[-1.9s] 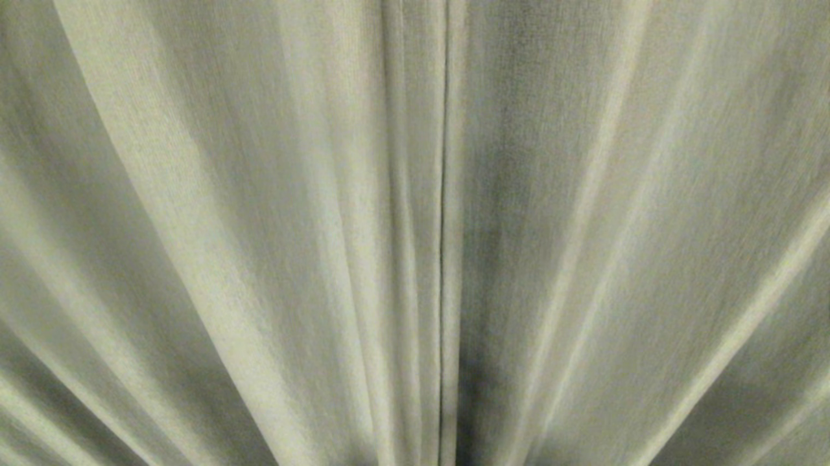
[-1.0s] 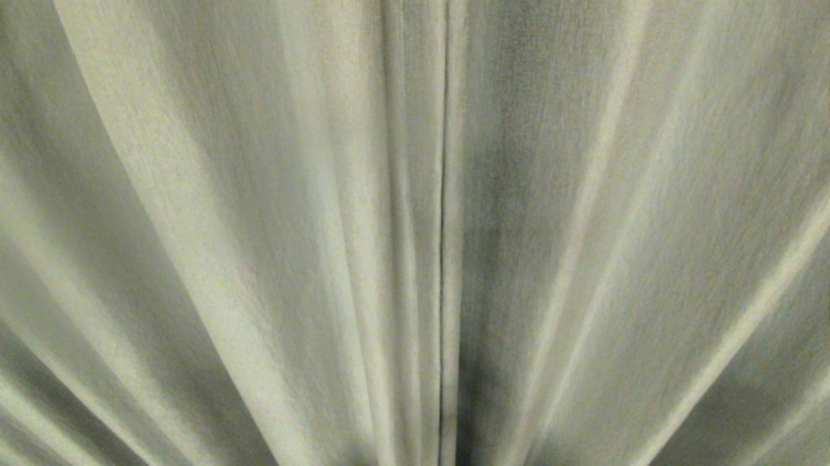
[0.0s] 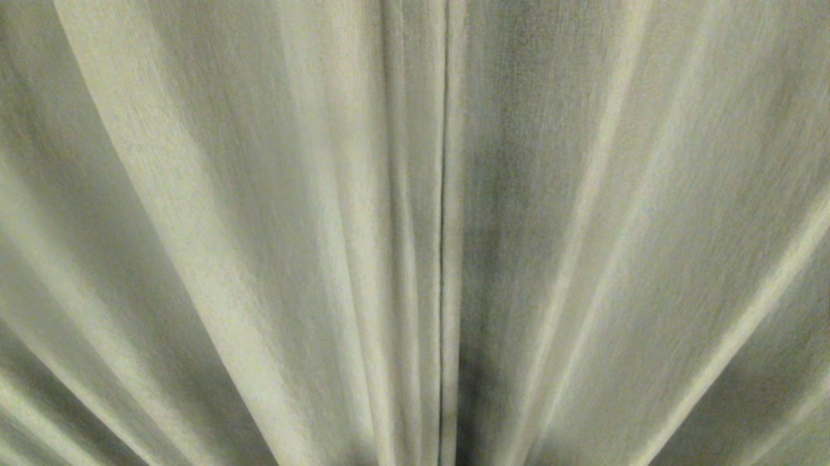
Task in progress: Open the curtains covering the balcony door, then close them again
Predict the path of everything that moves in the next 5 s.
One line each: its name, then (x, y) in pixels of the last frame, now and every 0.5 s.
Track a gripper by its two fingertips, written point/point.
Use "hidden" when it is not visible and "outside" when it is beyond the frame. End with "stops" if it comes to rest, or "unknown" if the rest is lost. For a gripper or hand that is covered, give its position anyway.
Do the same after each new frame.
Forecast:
right gripper: outside outside outside outside outside (739, 141)/(734, 149) (737, 124)/(730, 132) (765, 118)/(758, 126) (784, 112)/(778, 120) (820, 109)/(814, 116) outside

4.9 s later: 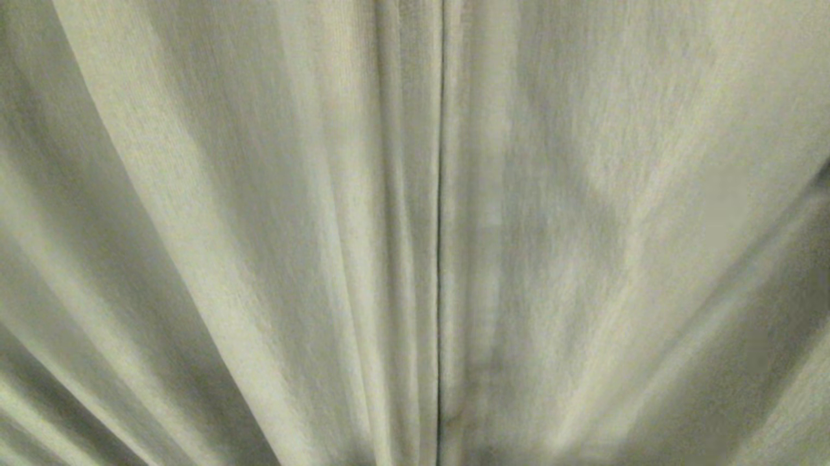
beige heavy curtain: (222, 233) (223, 233) (224, 233) (224, 233) (224, 233) (224, 233) (224, 233) (212, 235) (168, 246) (125, 272) (94, 304)
beige heavy curtain: (638, 233) (640, 233) (643, 233) (645, 233) (649, 233) (659, 234) (670, 235) (679, 240) (689, 246) (697, 253) (711, 267)

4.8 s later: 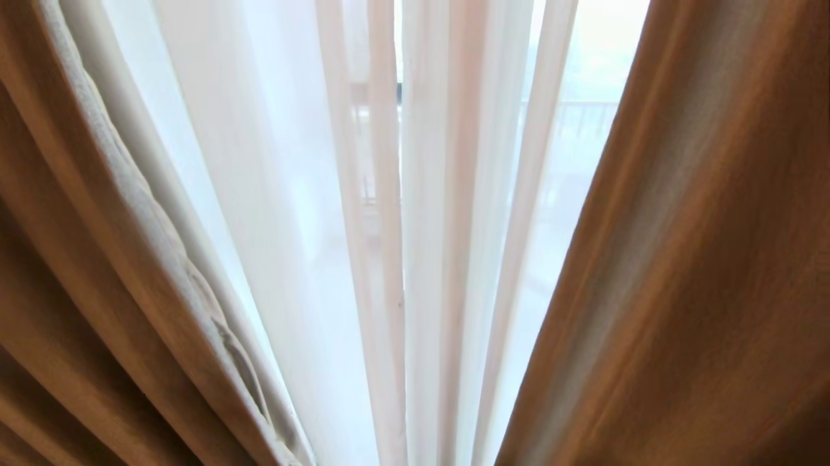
beige heavy curtain: (99, 290) (86, 325) (77, 351) (70, 368) (62, 388) (52, 409) (43, 422) (37, 430) (31, 437) stops
beige heavy curtain: (702, 258) (725, 281) (742, 314) (752, 354) (774, 399) (805, 442) (821, 457) (817, 453) (812, 448) (819, 455) (824, 460)

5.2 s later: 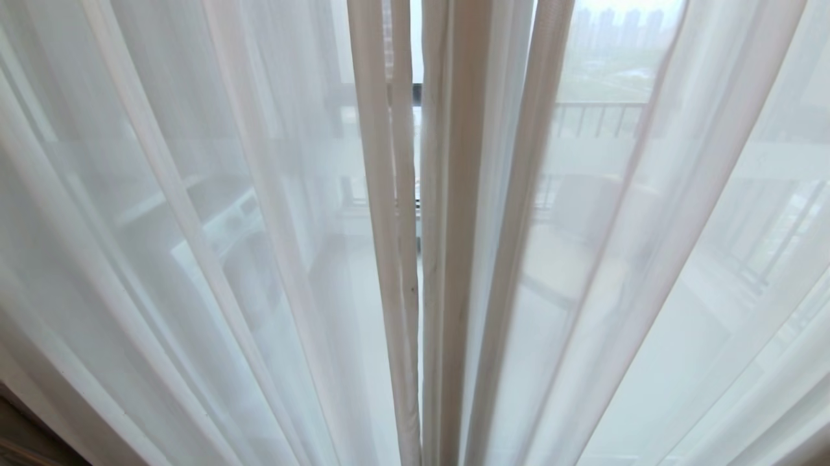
left gripper: outside outside outside outside outside outside outside outside (209, 43)/(209, 53) (260, 28)/(260, 38) (336, 9)/(336, 20)

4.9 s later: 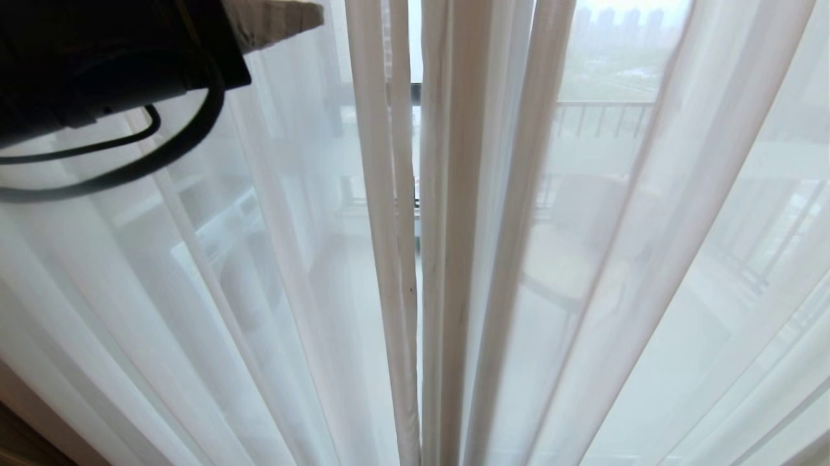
white sheer curtain: (215, 228) (215, 228) (215, 228) (215, 228) (212, 229) (211, 230) (210, 230) (208, 231) (200, 233) (187, 237) (172, 241)
left gripper: (322, 10)/(322, 21) (376, 7)/(375, 19) (408, 2)/(406, 10) (418, 1)/(416, 9) (412, 15)/(410, 23) (401, 19)/(398, 27) (390, 22)/(387, 29) (378, 24)/(374, 31) (341, 16)/(337, 23) (295, 4)/(291, 10) (245, 4)/(239, 9)

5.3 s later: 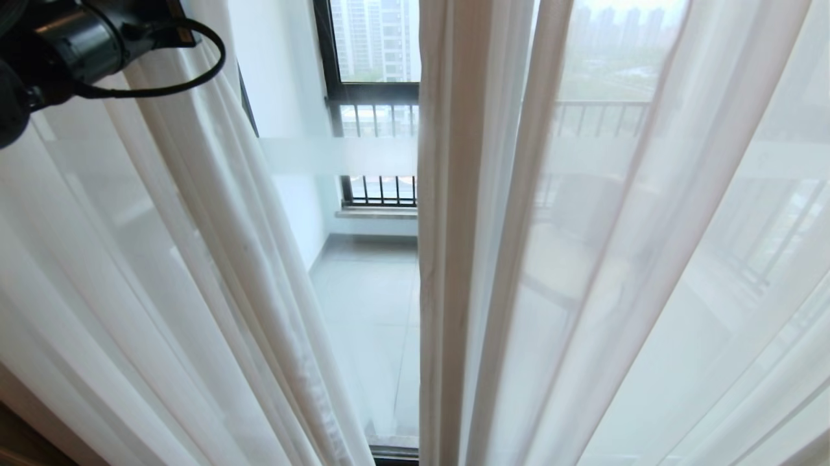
beige heavy curtain: (32, 434) (32, 434) (33, 434) (36, 432) (40, 429) (47, 423) (53, 416) (59, 407) (66, 398) stops
white sheer curtain: (624, 232) (624, 232) (635, 234) (660, 241) (695, 254) (728, 275) (749, 305) (761, 341) (774, 376) (777, 387) (778, 388)
left gripper: (211, 8)/(206, 14) (197, 4)/(192, 11) (197, 12)/(192, 19) (195, 15)/(189, 21) (188, 14)/(183, 21) (183, 14)/(178, 21) (181, 15)/(176, 22) (176, 18)/(171, 24) (171, 20)/(166, 27) (172, 20)/(167, 27) (163, 19)/(158, 26)

